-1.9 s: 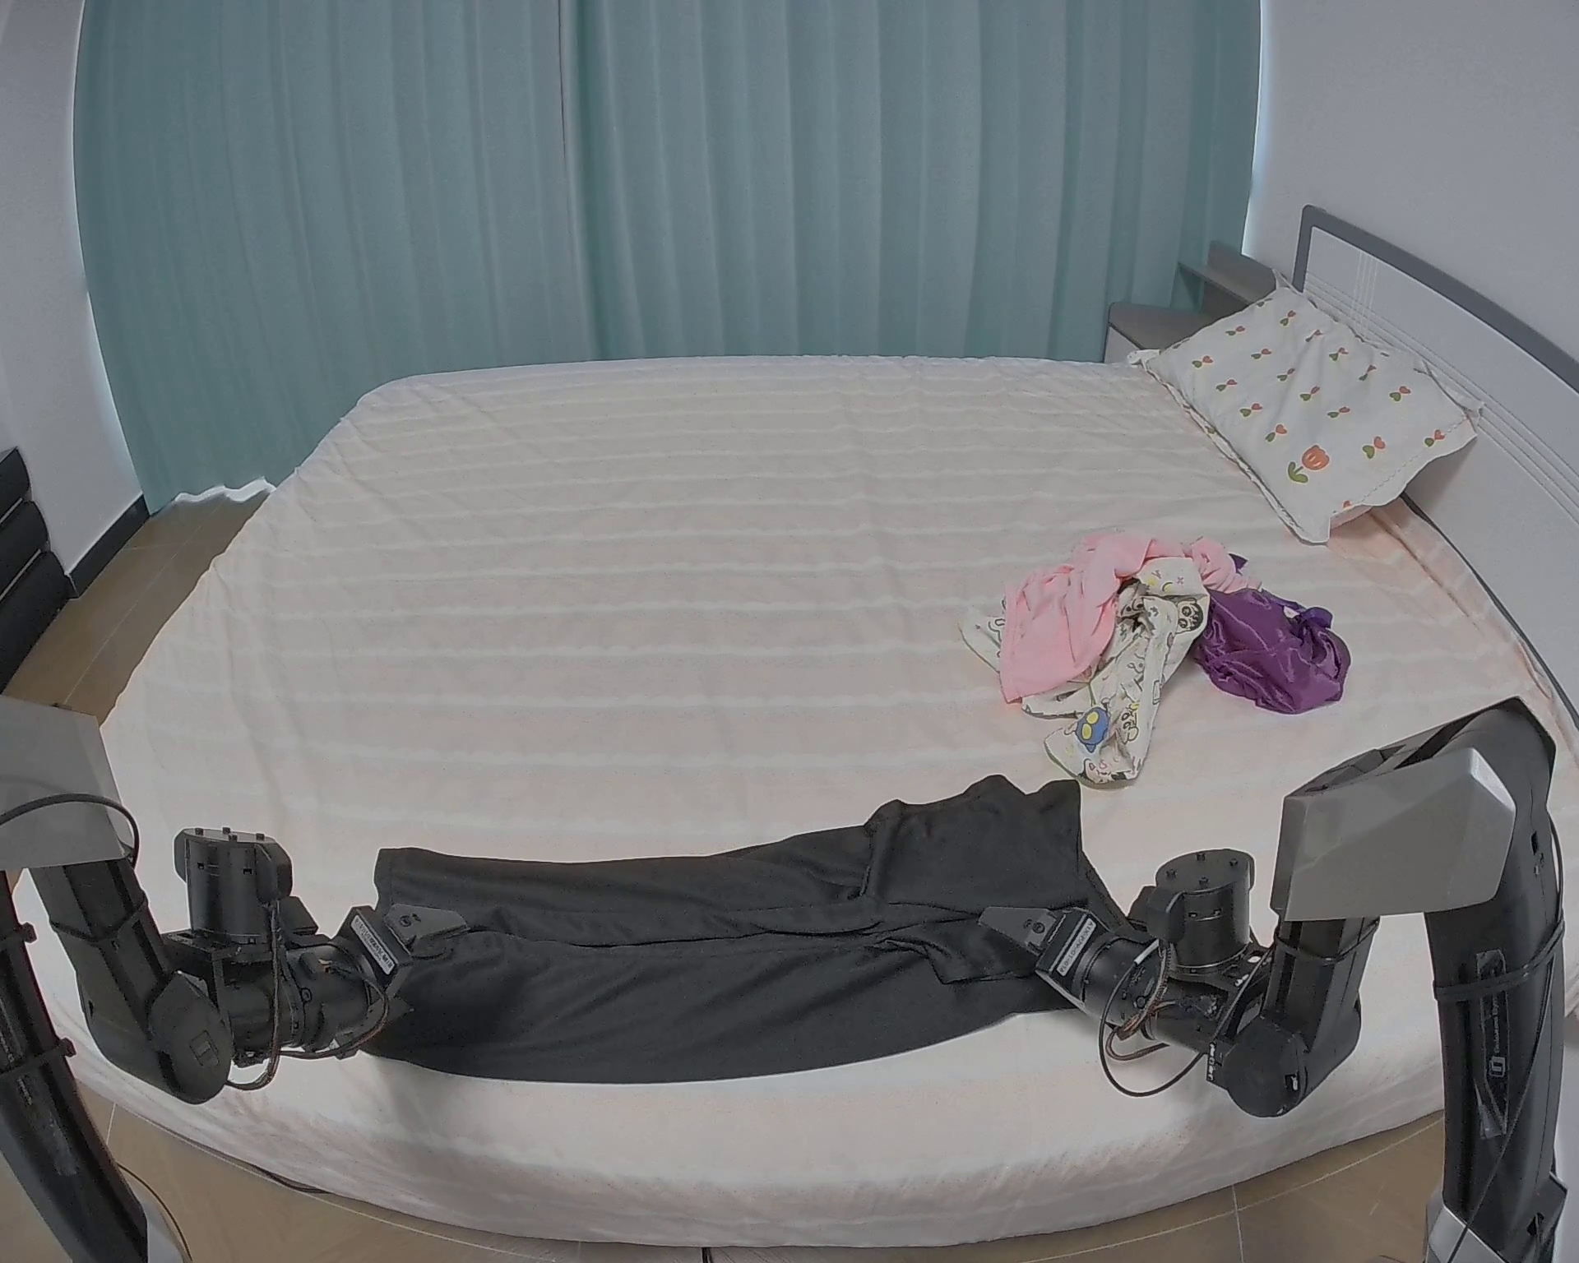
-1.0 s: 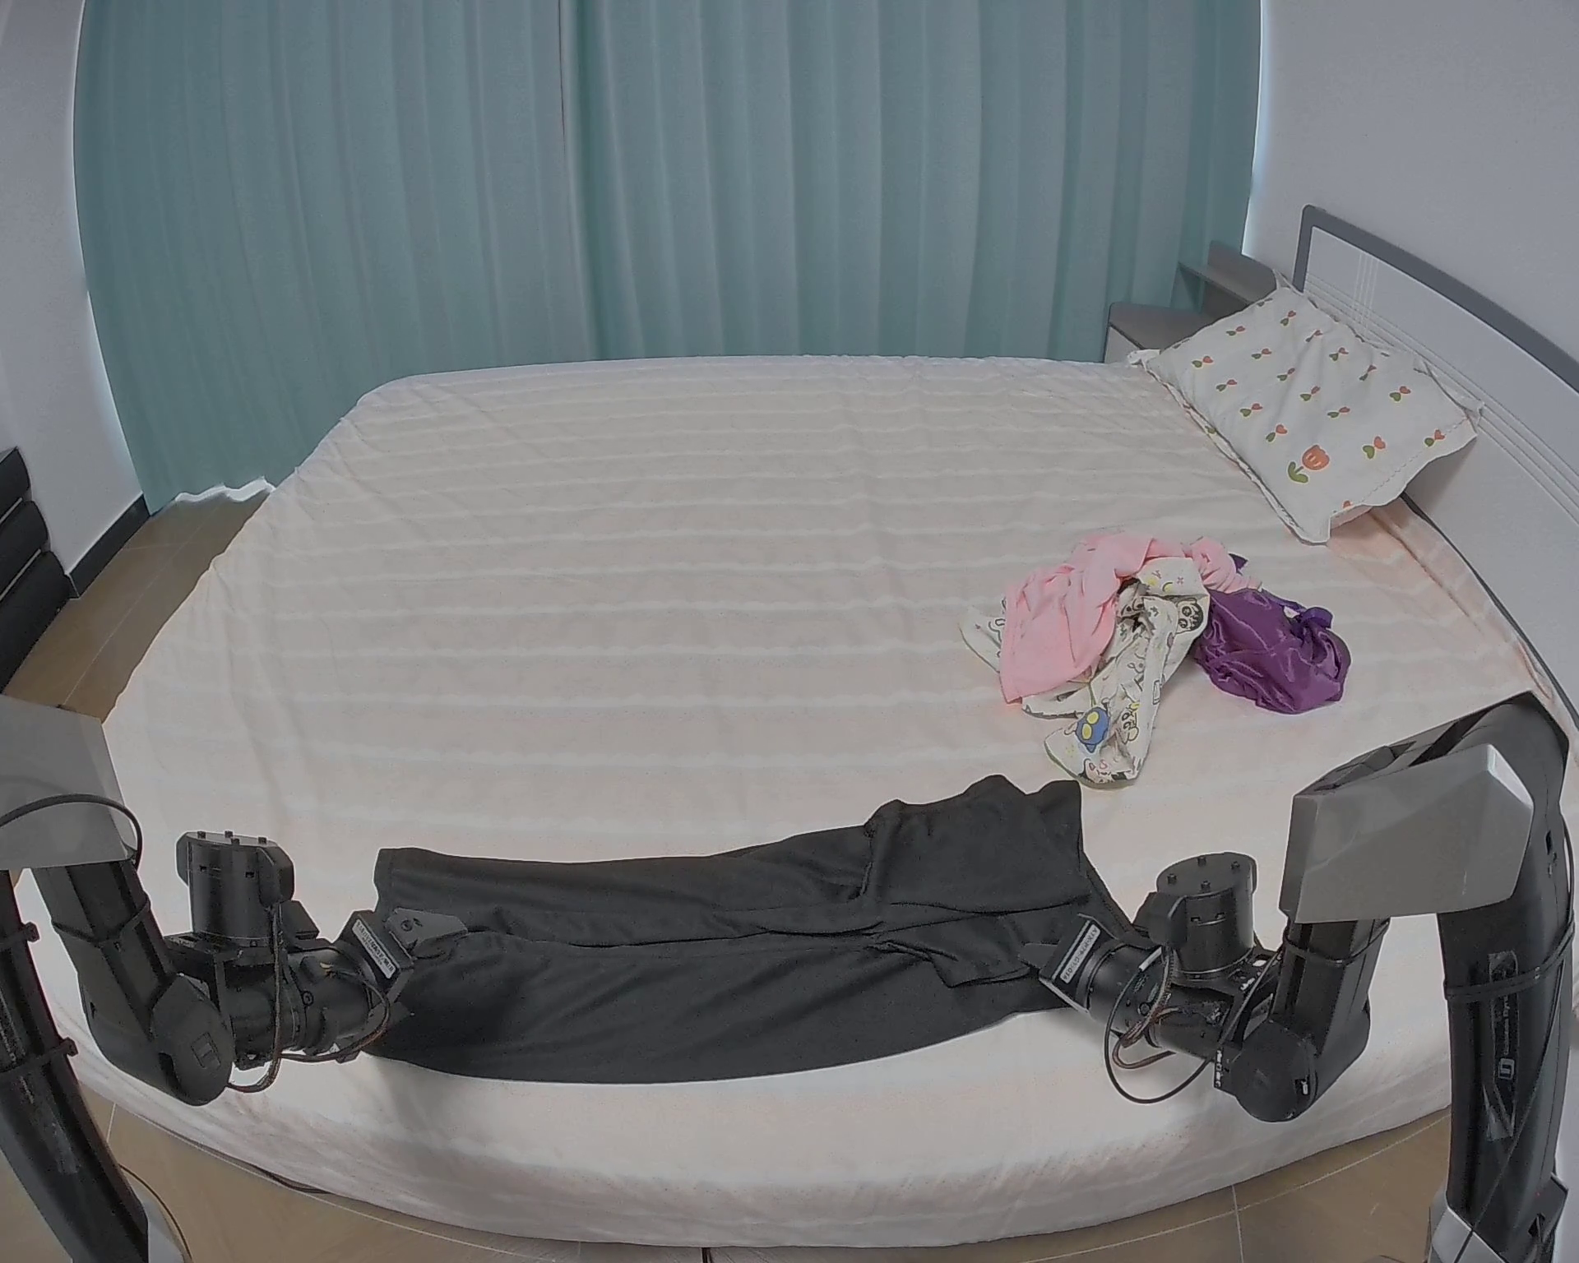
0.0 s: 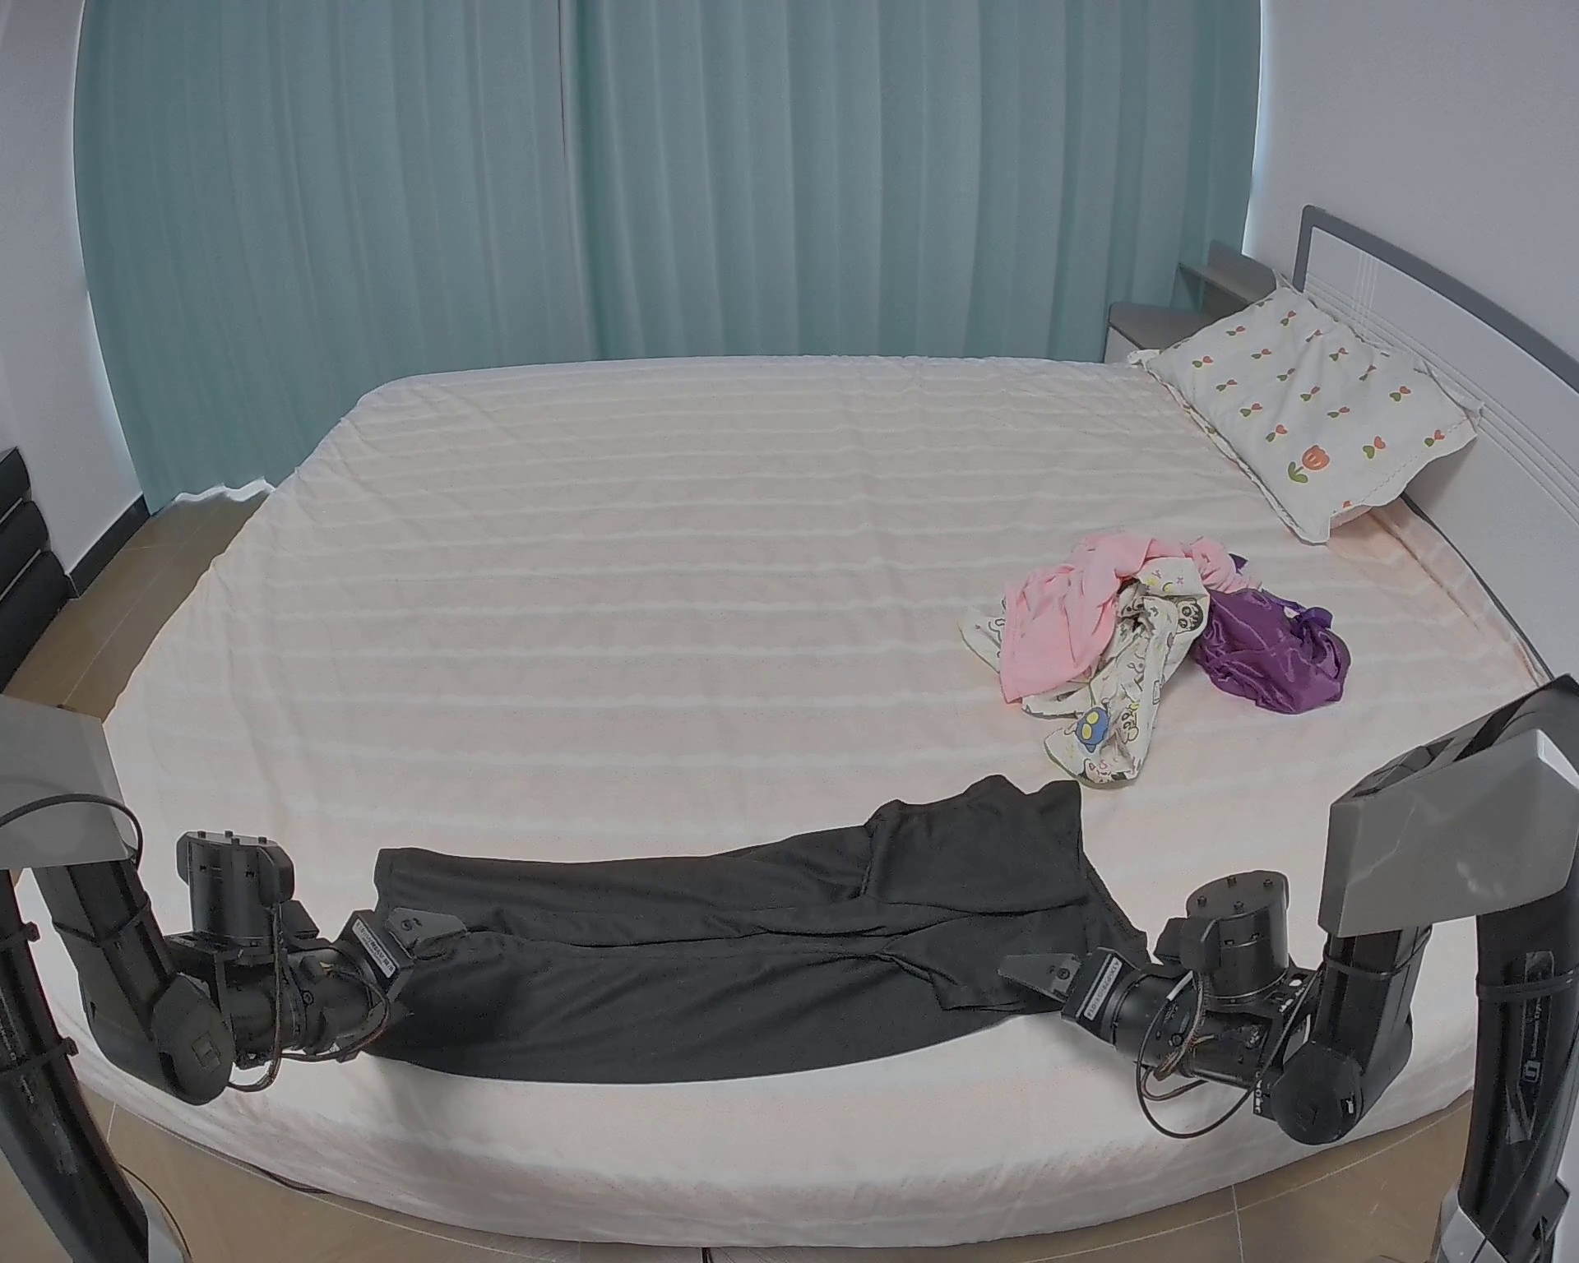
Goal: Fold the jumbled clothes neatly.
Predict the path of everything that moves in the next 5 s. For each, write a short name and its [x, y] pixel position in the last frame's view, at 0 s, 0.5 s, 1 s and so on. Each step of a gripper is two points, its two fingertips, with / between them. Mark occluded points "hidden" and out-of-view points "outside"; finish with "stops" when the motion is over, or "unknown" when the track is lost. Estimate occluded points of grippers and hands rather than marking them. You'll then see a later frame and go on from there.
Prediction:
black shirt: [770, 945] [770, 945] [770, 945] [767, 952] [767, 982] stops
robot's left gripper: [403, 1008]/[459, 929] [399, 1003]/[454, 923] [377, 983]/[427, 900] [349, 949]/[393, 863] [356, 917]/[406, 837] [369, 938]/[436, 886] [390, 961]/[395, 958] [362, 979]/[409, 951] [332, 926]/[405, 889] [354, 967]/[431, 941] [390, 966]/[420, 956]
robot's right gripper: [1010, 962]/[1076, 1010] [1067, 888]/[1122, 951] [1085, 879]/[1138, 944] [1145, 815]/[1181, 889] [1133, 830]/[1171, 902] [1124, 839]/[1163, 910] stops

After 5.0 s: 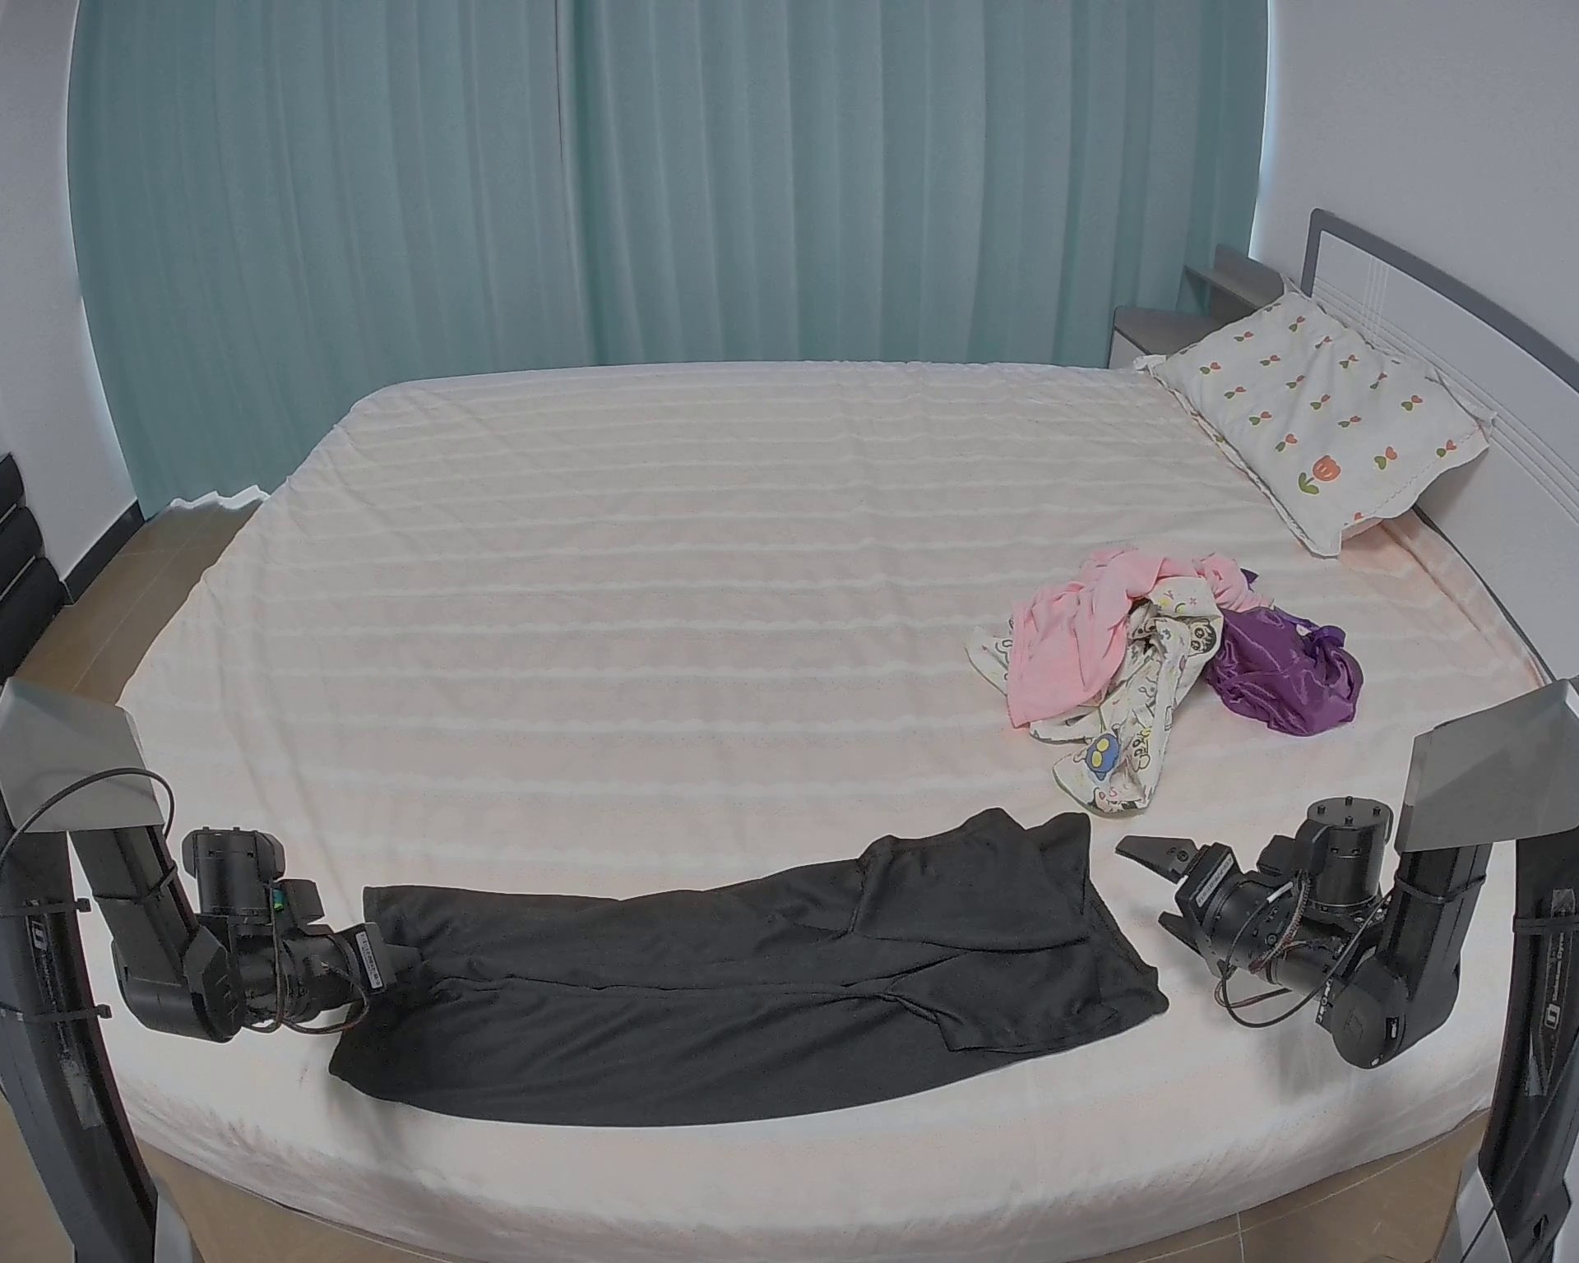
black shirt: [767, 982] [762, 982] [738, 977] [659, 979] [658, 984] [657, 990] [622, 989] [557, 985] [525, 985] [519, 986] [520, 970]
robot's left gripper: [390, 966]/[420, 956] [387, 951]/[393, 949] [341, 924]/[347, 922] [266, 906]/[271, 902] [255, 877]/[261, 873] [394, 891]/[401, 886] [455, 895]/[463, 890] [534, 891]/[543, 887] [613, 911]/[622, 907] [581, 935]/[681, 879] [537, 965]/[626, 886]
robot's right gripper: [1124, 843]/[1164, 914] [1124, 845]/[1163, 916] [1124, 844]/[1163, 915] [1125, 844]/[1165, 915] [1125, 841]/[1165, 912] [1123, 844]/[1162, 915] [1121, 845]/[1161, 916] [1121, 847]/[1161, 917] [1119, 850]/[1159, 920] [1113, 855]/[1154, 925] [1102, 870]/[1143, 940]

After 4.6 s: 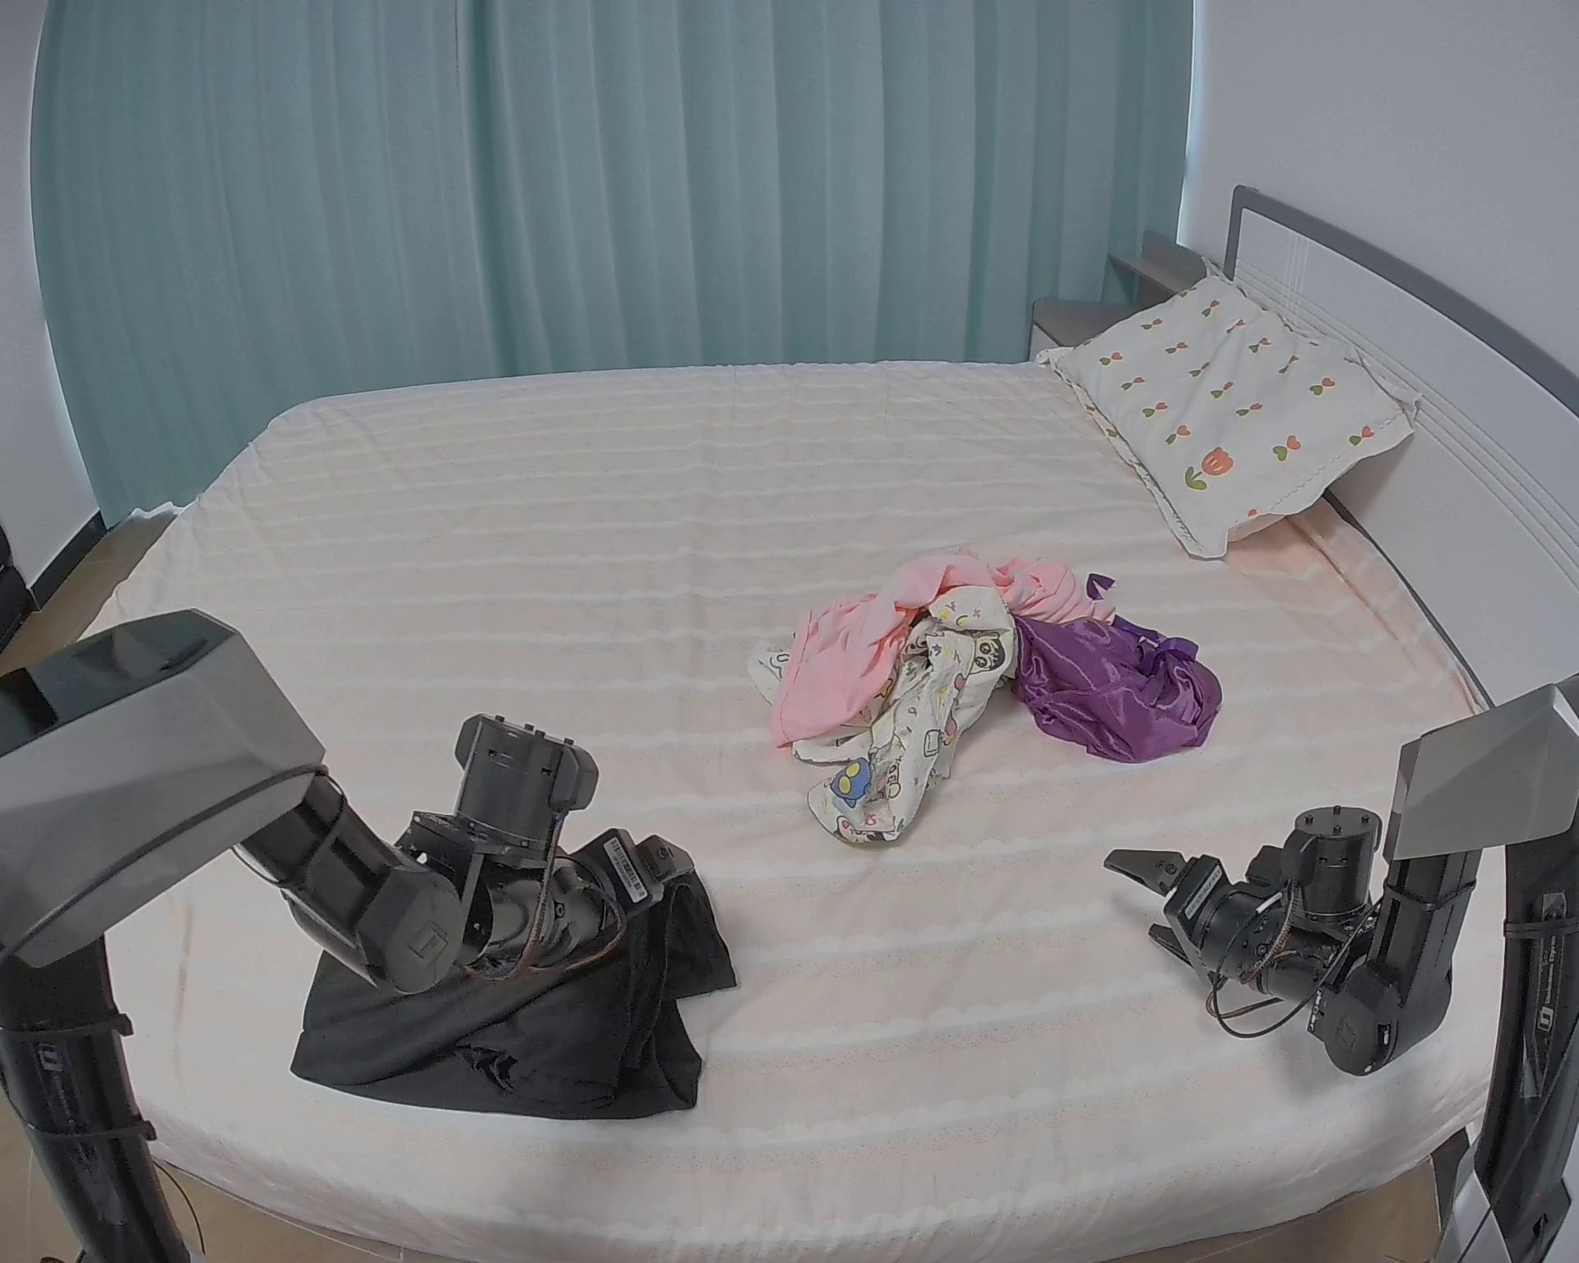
black shirt: [518, 987] [521, 966] [538, 950] [612, 953] [686, 956] [785, 957] [840, 969] [846, 977] stops
robot's left gripper: [583, 927]/[683, 866] [530, 969]/[610, 882] [489, 963]/[556, 870] [467, 954]/[527, 858] [464, 956]/[522, 859] [463, 963]/[521, 867] [468, 974]/[526, 879] [470, 982]/[529, 888] [478, 1000]/[539, 909] stops
robot's right gripper: [1112, 857]/[1153, 926] [1101, 868]/[1140, 939] [1094, 881]/[1135, 951] [1093, 883]/[1135, 952] [1085, 876]/[1126, 944] [1072, 865]/[1119, 932] [1010, 817]/[1076, 869] [991, 895]/[1067, 923] [958, 987]/[1042, 987] [1011, 1009]/[1017, 1008] [1046, 1023]/[1051, 1023]

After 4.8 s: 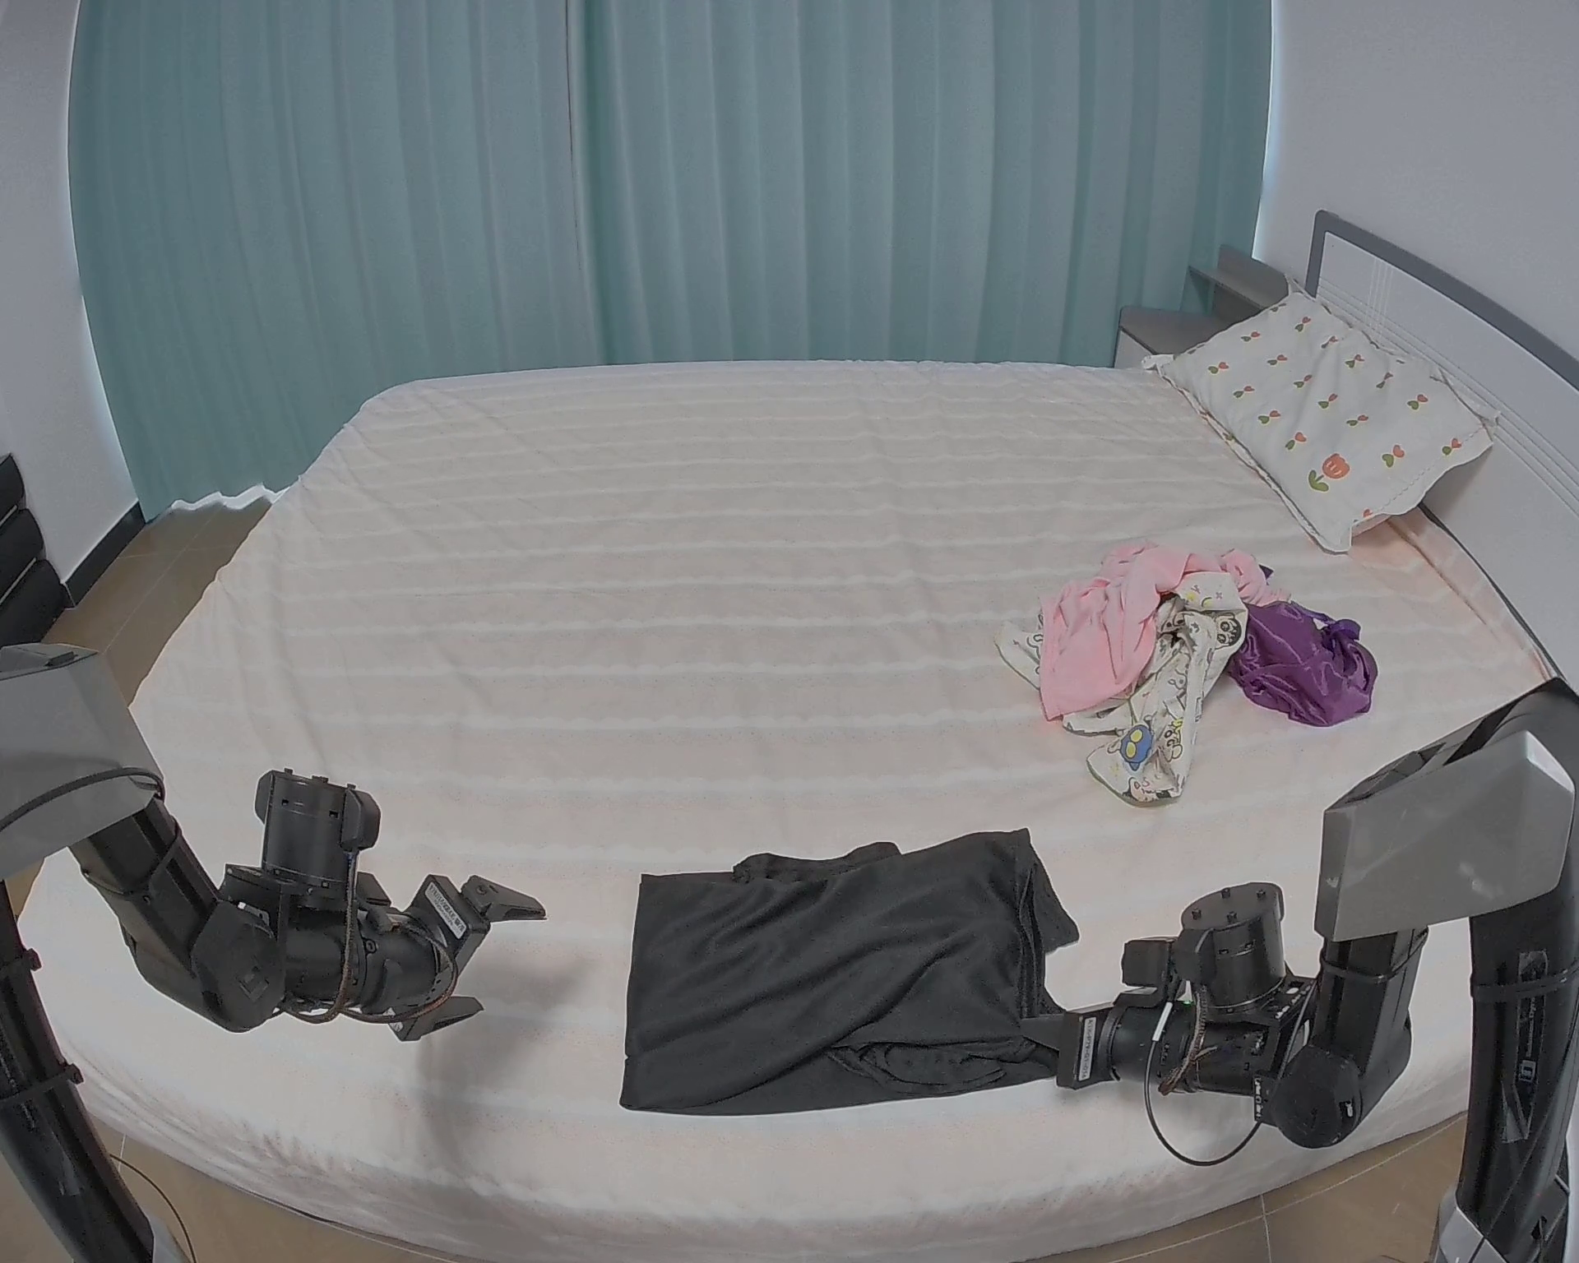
robot's left gripper: [478, 1003]/[540, 912] [479, 1004]/[540, 913] [479, 1005]/[540, 914] [479, 1007]/[541, 916] [480, 1008]/[542, 918] [480, 1008]/[542, 918] [482, 998]/[543, 908] [505, 981]/[568, 890] [538, 1006]/[610, 920] [536, 1038]/[617, 960] [544, 1053]/[628, 978]
robot's right gripper: [1027, 1020]/[1031, 1019] [1070, 1042]/[1075, 1041] [1042, 978]/[1124, 970] [1002, 835]/[1075, 861] [1018, 844]/[1024, 847] [1039, 818]/[1043, 820] [1026, 801]/[1073, 835] [1029, 835]/[1094, 885] [1021, 923]/[1092, 958] [965, 996]/[1041, 1015] [961, 1028]/[1041, 1041]

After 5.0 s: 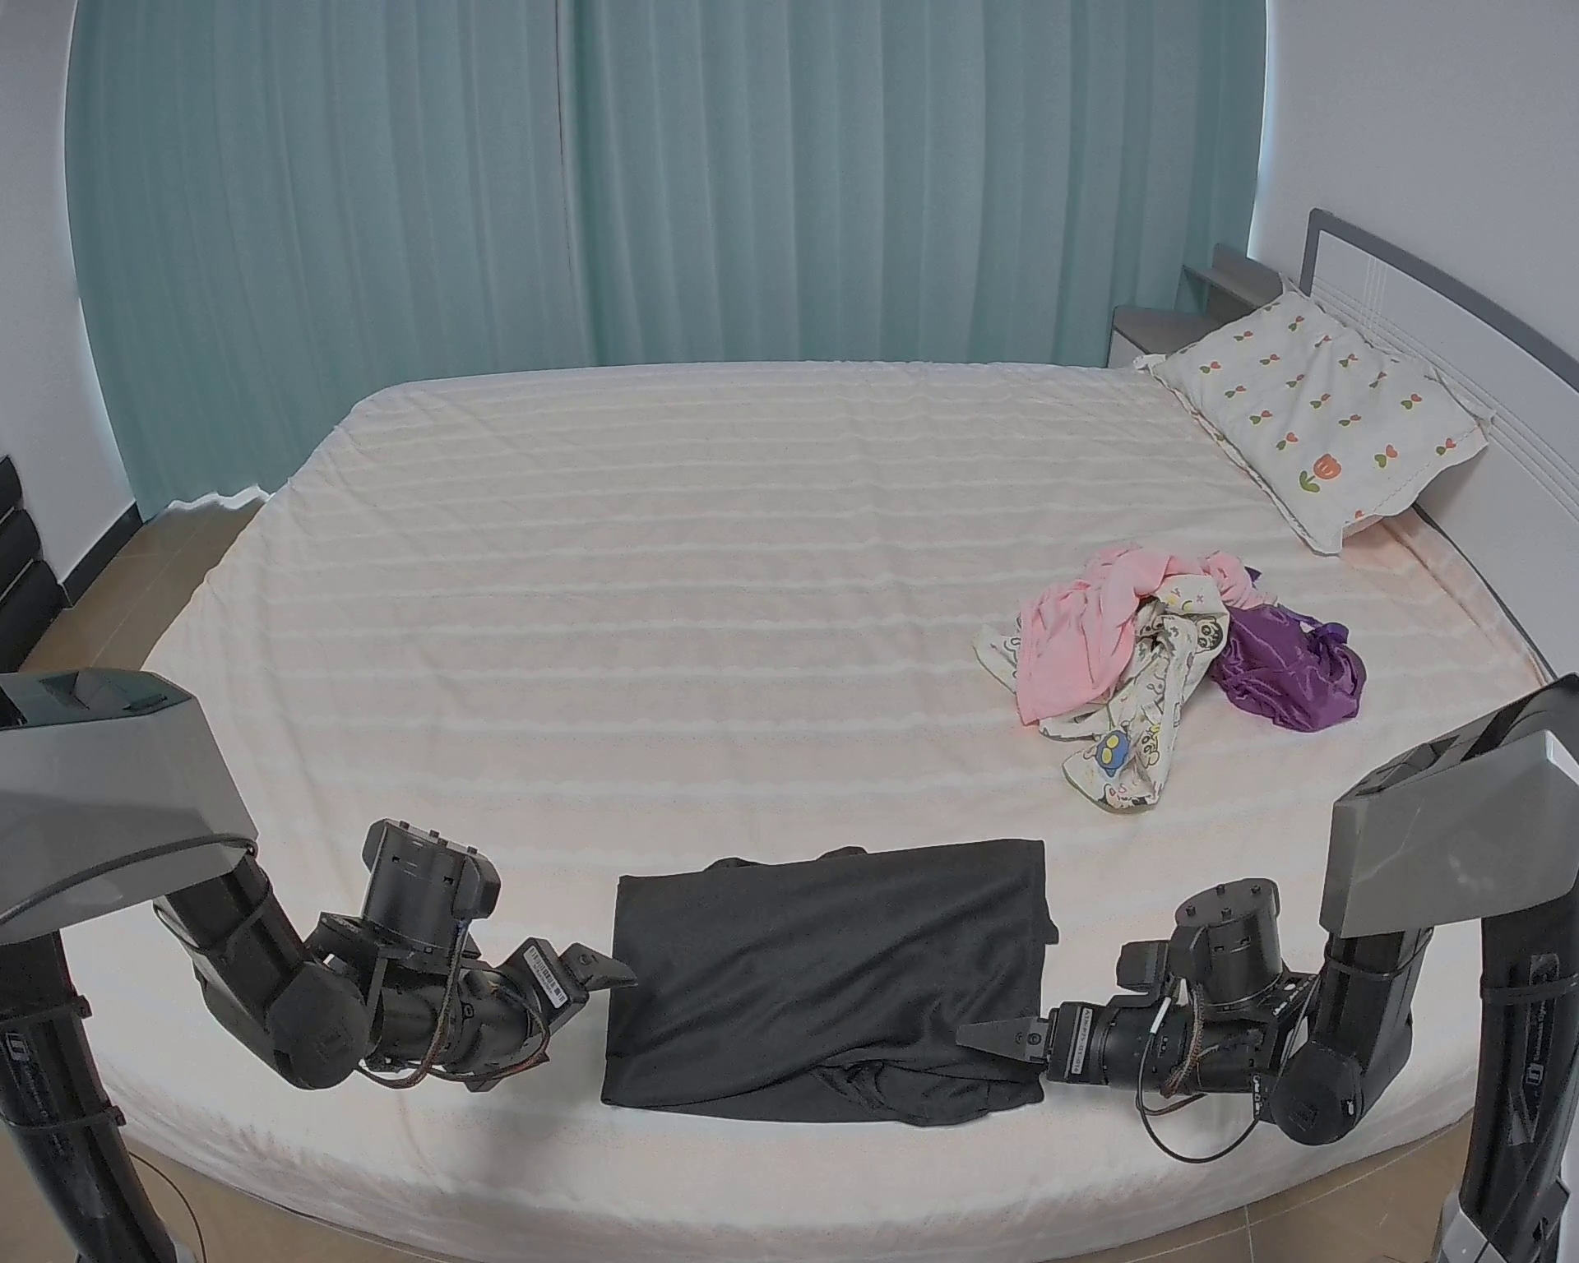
robot's left gripper: [544, 1053]/[628, 979] [545, 1052]/[629, 978] [563, 1078]/[664, 1024] [582, 1093]/[690, 1053] [629, 1082]/[636, 1079] [606, 1101]/[613, 1099] [544, 1090]/[649, 1049] [538, 930]/[624, 864] [598, 908]/[686, 852] [629, 889]/[639, 882] [609, 877]/[615, 873]
robot's right gripper: [962, 1029]/[1042, 1041] [977, 1041]/[1027, 1047] [1015, 1053]/[1021, 1054] [1014, 1054]/[1020, 1055] [1019, 1064]/[1025, 1064] [1035, 1083]/[1040, 1083] [1012, 1052]/[1089, 1045] [1015, 887]/[1081, 916] [980, 860]/[1047, 893] [1013, 872]/[1016, 874] [1028, 843]/[1031, 846]

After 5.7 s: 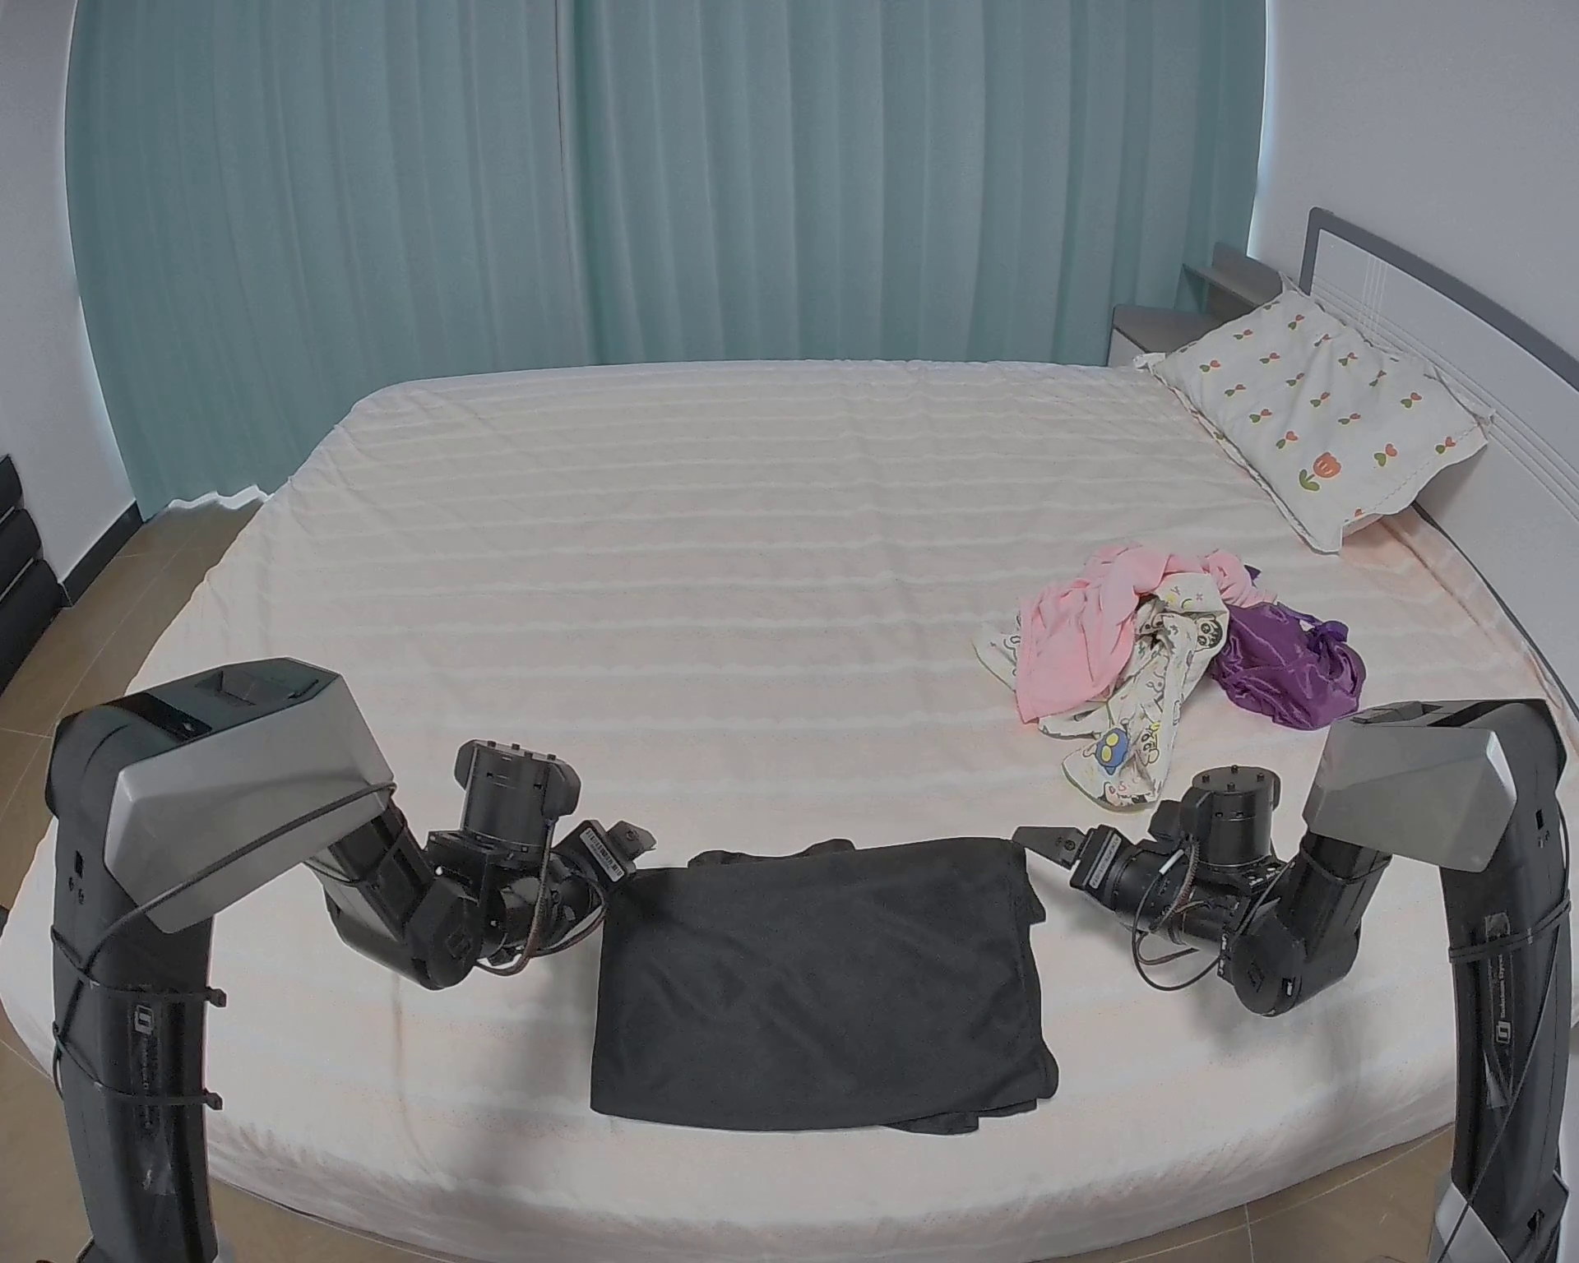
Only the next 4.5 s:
black shirt: [822, 987] [822, 987] [822, 987] [822, 988] [823, 989] [818, 991] [803, 1003] [793, 1009] [781, 1012] [762, 1014]
robot's left gripper: [566, 910]/[644, 843] [541, 929]/[615, 858] [528, 948]/[602, 877] [528, 945]/[602, 875] [529, 956]/[600, 883] [529, 965]/[599, 890] [527, 962]/[596, 887] [529, 968]/[600, 893] stops
robot's right gripper: [1018, 832]/[1077, 878] [981, 911]/[1051, 944] [924, 941]/[1004, 956] [924, 957]/[953, 961] [942, 948]/[947, 950] [952, 948]/[958, 950] [955, 944]/[961, 947] [961, 955]/[966, 957] stops

